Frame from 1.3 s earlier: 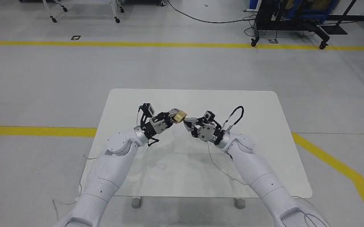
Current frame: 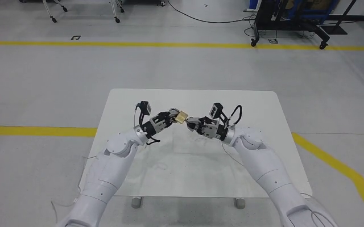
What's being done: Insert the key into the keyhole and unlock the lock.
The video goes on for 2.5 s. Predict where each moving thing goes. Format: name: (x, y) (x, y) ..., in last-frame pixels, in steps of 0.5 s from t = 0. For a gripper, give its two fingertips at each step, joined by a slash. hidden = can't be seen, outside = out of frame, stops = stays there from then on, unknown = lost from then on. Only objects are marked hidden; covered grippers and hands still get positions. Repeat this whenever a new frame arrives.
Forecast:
brass padlock: (179, 116) (182, 121) (185, 127) (193, 131) (201, 135) (199, 135)
small silver key: (187, 120) (187, 127) (187, 134) (196, 138) (207, 139) (205, 139)
robot's left gripper: (179, 110)/(179, 110) (180, 111)/(180, 111) (182, 115)/(182, 115) (200, 125)/(200, 125) (197, 132)/(202, 129) (184, 119)/(199, 106)
robot's right gripper: (187, 119)/(186, 120) (188, 120)/(188, 120) (198, 110)/(199, 115) (228, 98)/(223, 109) stops

